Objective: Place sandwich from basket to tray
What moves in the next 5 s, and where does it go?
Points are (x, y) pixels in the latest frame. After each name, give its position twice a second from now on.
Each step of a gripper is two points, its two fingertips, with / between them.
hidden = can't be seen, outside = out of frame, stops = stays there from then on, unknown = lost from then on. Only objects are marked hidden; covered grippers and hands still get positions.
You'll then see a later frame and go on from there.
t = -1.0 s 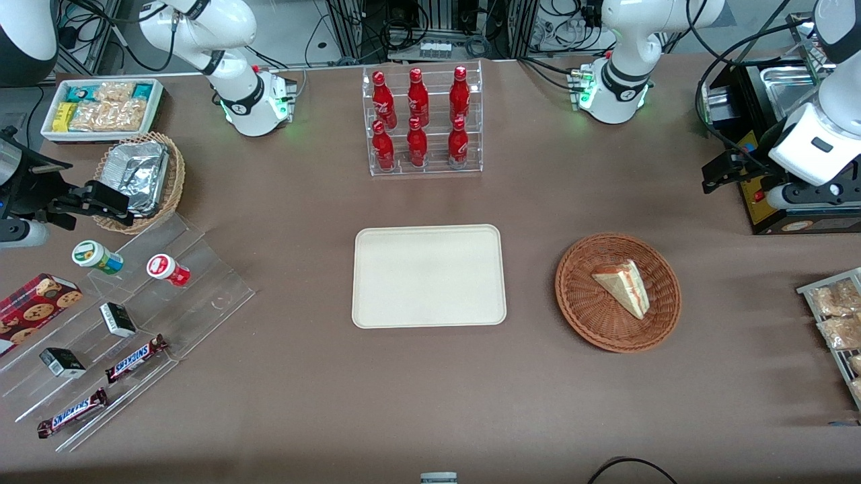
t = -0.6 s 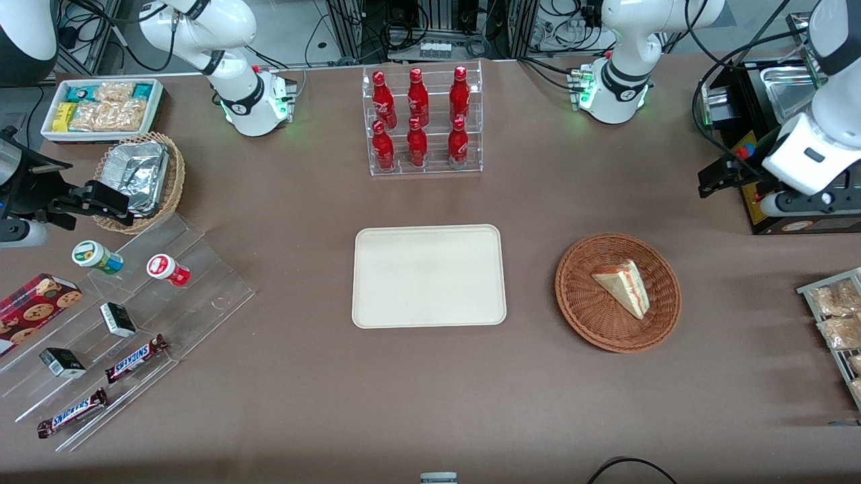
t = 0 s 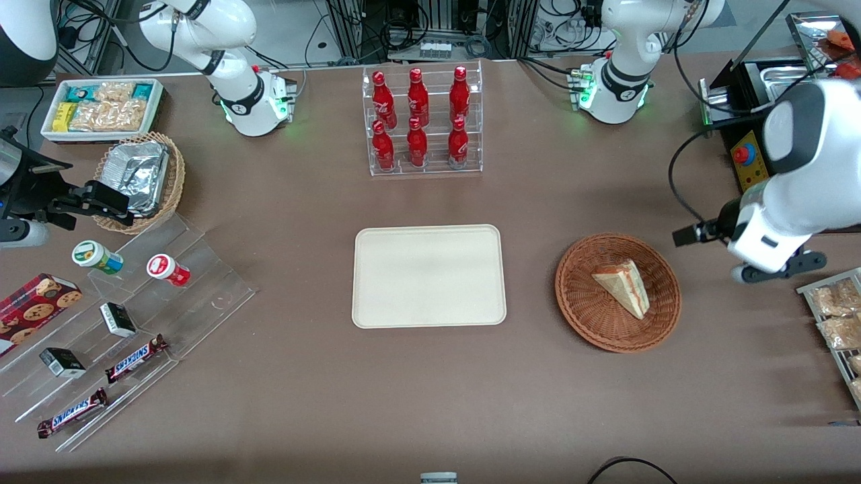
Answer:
triangular sandwich: (623, 288) (623, 288) (623, 288) (623, 288) (623, 288) (623, 288) (616, 284) (601, 276) (531, 276) (483, 277) (466, 277)
gripper: (678, 242)/(723, 230) (660, 275)/(692, 250) (637, 283)/(664, 258) (625, 286)/(650, 263) (610, 286)/(635, 264) (611, 282)/(623, 271) (625, 268)/(632, 263) (591, 250)/(598, 247) (521, 251)/(527, 249) (476, 257)/(482, 256) (458, 259)/(464, 259)

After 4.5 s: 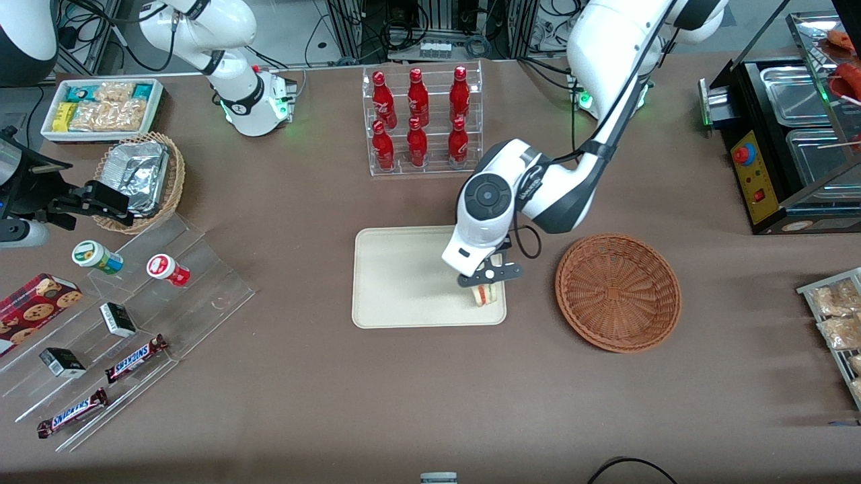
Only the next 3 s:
triangular sandwich: (482, 277) (465, 277) (449, 277) stops
gripper: (475, 257)/(481, 256) (458, 259)/(464, 259) (444, 260)/(450, 259) (435, 263)/(457, 261) (466, 249)/(507, 240) (577, 214)/(625, 202) (666, 175)/(719, 170)

